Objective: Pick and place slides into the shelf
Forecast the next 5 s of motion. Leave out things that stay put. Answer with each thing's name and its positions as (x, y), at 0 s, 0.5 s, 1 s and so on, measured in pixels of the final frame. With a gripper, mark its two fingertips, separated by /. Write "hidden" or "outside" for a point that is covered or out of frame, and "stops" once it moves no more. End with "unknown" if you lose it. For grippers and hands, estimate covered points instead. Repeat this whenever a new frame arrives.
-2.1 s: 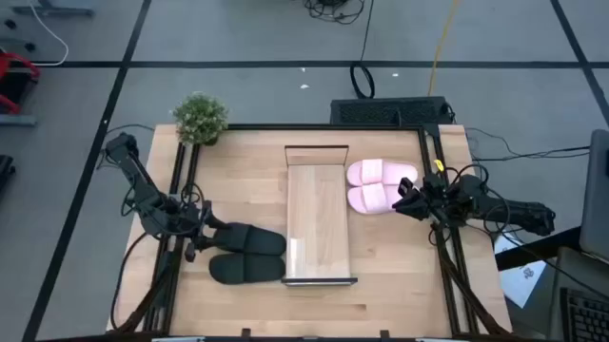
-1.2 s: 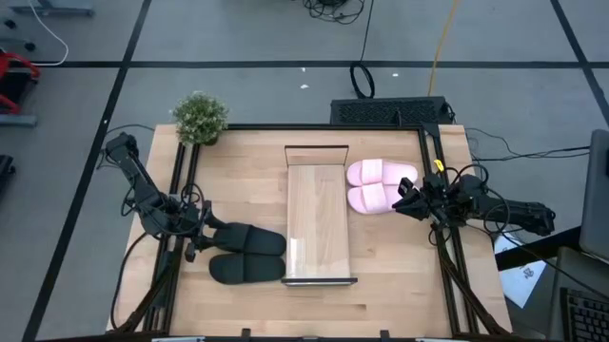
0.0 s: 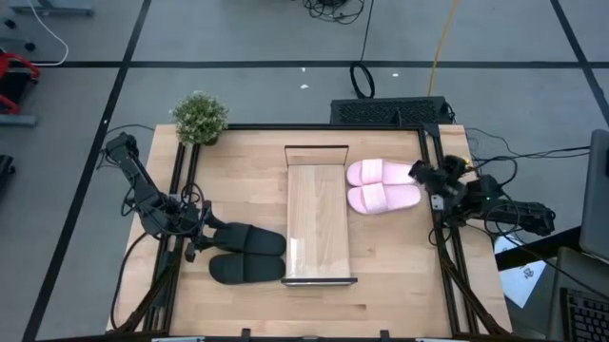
robot's left gripper: (231, 230)/(227, 243) (232, 223)/(229, 237) (231, 210)/(231, 224) (226, 203)/(222, 213) (222, 197)/(216, 203) (224, 205)/(218, 211) (207, 184)/(203, 193) (209, 221)/(208, 226) (208, 235)/(211, 238) (218, 245)/(221, 245) (221, 240)/(225, 239)
robot's right gripper: (420, 166)/(417, 165) (445, 144)/(443, 142) (446, 144)/(444, 142) (440, 143)/(438, 141) stops

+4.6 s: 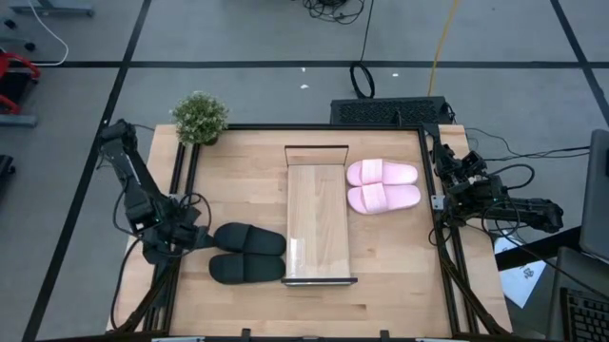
black slide sandal: (249, 239) (249, 239) (249, 239) (249, 239) (249, 239) (250, 239) (252, 239) (254, 236) (253, 216) (253, 193) (278, 184)
robot's left gripper: (219, 245)/(223, 244) (220, 238)/(224, 238) (222, 234)/(226, 233) (223, 232)/(228, 232) (227, 237)/(232, 237) (229, 239)/(234, 239) (236, 241)/(240, 240) (241, 237)/(241, 237) (238, 215)/(238, 215) (231, 188)/(231, 188) (276, 184)/(276, 184)

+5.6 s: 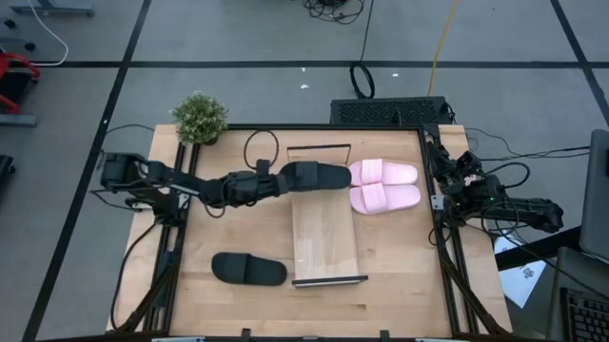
robot's left gripper: (301, 177)/(301, 177) (313, 174)/(313, 174) (307, 175)/(307, 175) (303, 171)/(303, 171) (302, 169)/(302, 169) (300, 169)/(300, 169) (301, 168)/(301, 168) (299, 166)/(302, 166) (298, 166)/(304, 166) (297, 163)/(304, 164) (285, 159)/(293, 161)

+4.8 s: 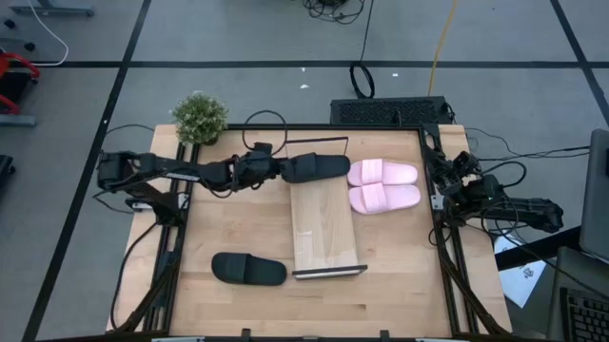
black slide sandal: (248, 270) (248, 270) (248, 270) (248, 270) (249, 270) (251, 270) (254, 271) (255, 271) (253, 271) (245, 269) (236, 251)
robot's left gripper: (289, 159)/(296, 160) (291, 189)/(296, 194) (235, 246)/(242, 249) (222, 267)/(231, 266) (222, 271)/(232, 269) (226, 267)/(235, 265) (231, 266)/(240, 264) (233, 267)/(239, 266) (230, 272)/(230, 272) (223, 267)/(223, 267) (218, 244)/(218, 244)

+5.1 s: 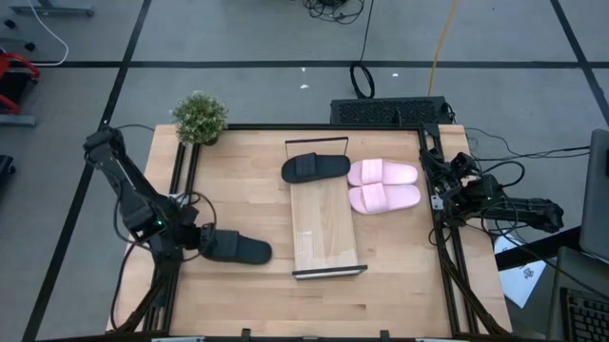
black slide sandal: (234, 247) (219, 227) (228, 206) (254, 199) (287, 197) (317, 193) (312, 194) stops
robot's left gripper: (218, 242)/(218, 242) (214, 222)/(214, 222) (218, 206)/(218, 206) (240, 196)/(240, 196) (274, 194)/(274, 194) (306, 192)/(306, 192) (296, 193)/(296, 193) (289, 192)/(289, 192) (293, 193)/(293, 193) (297, 196)/(297, 196) (293, 188)/(293, 188)

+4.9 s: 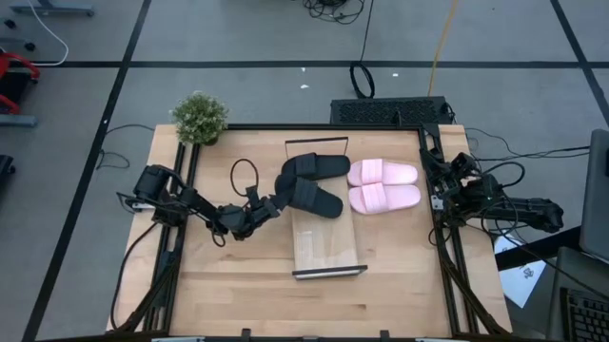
robot's left gripper: (293, 190)/(293, 190) (289, 189)/(289, 189) (279, 197)/(279, 197) (269, 201)/(270, 201) (270, 196)/(271, 197) (267, 193)/(269, 192) (269, 189)/(272, 188) (273, 188)/(276, 187) (275, 189)/(279, 189) (282, 186)/(283, 186) (284, 185)/(284, 185)

